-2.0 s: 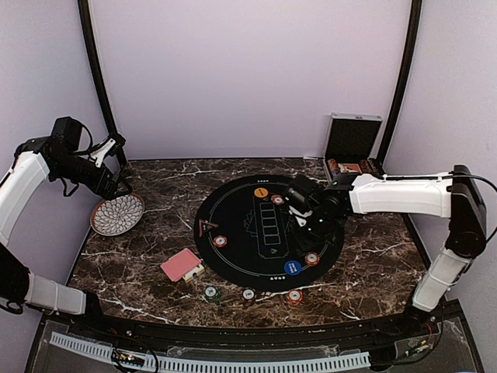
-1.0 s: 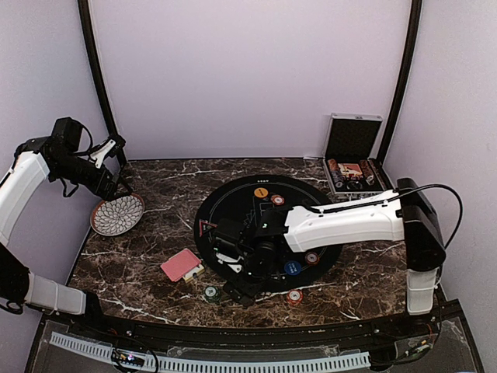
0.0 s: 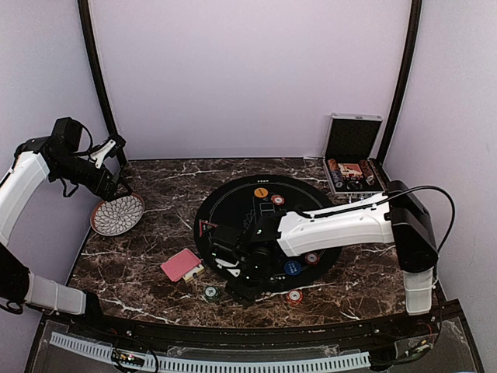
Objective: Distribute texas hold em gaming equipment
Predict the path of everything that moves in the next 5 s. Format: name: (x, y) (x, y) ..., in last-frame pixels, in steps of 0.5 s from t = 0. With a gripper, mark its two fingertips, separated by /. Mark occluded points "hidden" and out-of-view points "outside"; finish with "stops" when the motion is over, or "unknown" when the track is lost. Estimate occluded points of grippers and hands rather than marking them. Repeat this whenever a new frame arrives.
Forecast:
right gripper: (232, 292)/(251, 305) (237, 294)/(253, 303) (239, 289)/(252, 296) (236, 260)/(248, 266) (247, 223)/(260, 227) (254, 202)/(266, 205) (253, 204)/(266, 207) (255, 204)/(267, 207) (250, 201)/(269, 207) (235, 209)/(250, 222) (233, 277)/(251, 292)

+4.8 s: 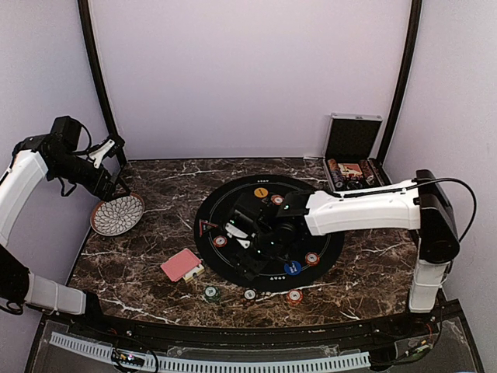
black and white poker chip stack: (249, 295) hidden hidden hidden hidden hidden hidden hidden (225, 263) (225, 263) hidden
right gripper: (235, 266)/(252, 281) (231, 290)/(251, 305) (235, 292)/(253, 305) (239, 295)/(254, 303) (239, 288)/(252, 295) (231, 258)/(243, 264) (225, 260)/(237, 266) (219, 262)/(230, 267) (223, 262)/(238, 274) (230, 280)/(247, 296) (234, 291)/(252, 304)

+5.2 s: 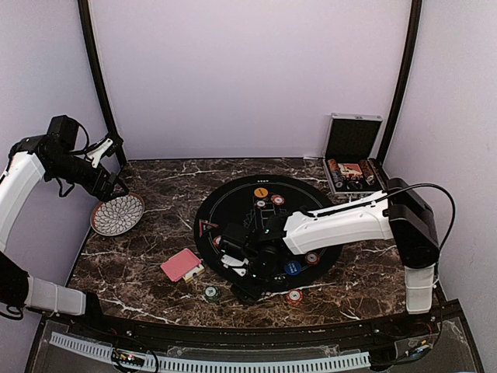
right gripper: (235, 292)/(253, 304) (241, 295)/(254, 301) (241, 289)/(254, 295) (264, 275)/(277, 279) (266, 277)/(278, 282) (229, 258)/(244, 271) (204, 273)/(221, 289) (194, 284)/(212, 300) (196, 287)/(215, 302) (200, 290)/(217, 301) (203, 291)/(217, 299)

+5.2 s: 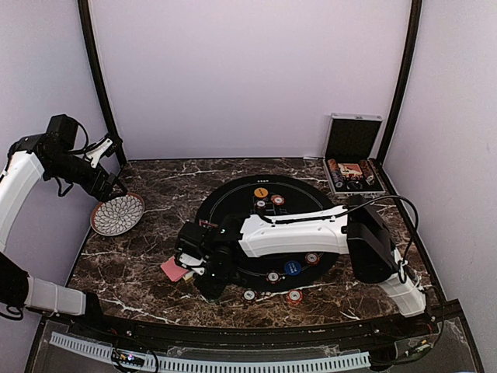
right gripper: (203, 291)/(217, 298) (216, 261)/(228, 267) (229, 231)/(240, 236) (231, 220)/(242, 224) (227, 222)/(239, 226) (221, 224)/(235, 228) (219, 217)/(235, 225) (213, 217)/(229, 231) (196, 273)/(214, 289) (197, 285)/(216, 301) (199, 288)/(217, 301)

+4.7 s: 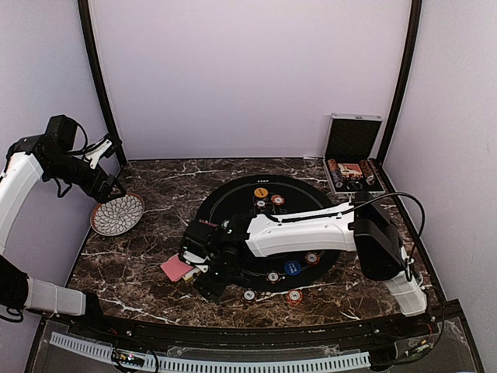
right gripper: (196, 286)/(216, 301) (202, 290)/(219, 301) (206, 292)/(220, 299) (206, 292)/(220, 299) (207, 282)/(220, 288) (237, 228)/(249, 234) (281, 189)/(292, 192) (290, 192)/(302, 195) (287, 196)/(298, 199) (284, 193)/(302, 196) (277, 181)/(295, 191)

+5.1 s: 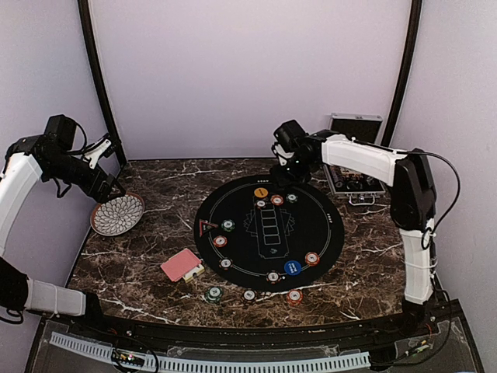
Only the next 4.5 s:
left gripper: (125, 191)/(106, 201) (125, 191)/(106, 201) (125, 192)/(106, 202) (125, 192)/(106, 202) (125, 192)/(106, 202) (125, 193)/(106, 202) (124, 196)/(105, 205) (144, 223)/(123, 232) (161, 242)/(139, 248) (177, 260)/(155, 264)
right gripper: (273, 176)/(290, 189) (220, 254)/(238, 268) (203, 285)/(222, 301) (201, 291)/(221, 305) (202, 295)/(221, 307) (207, 296)/(221, 303) (207, 295)/(221, 301) (236, 274)/(248, 280) (281, 252)/(293, 257) (321, 236)/(332, 239)

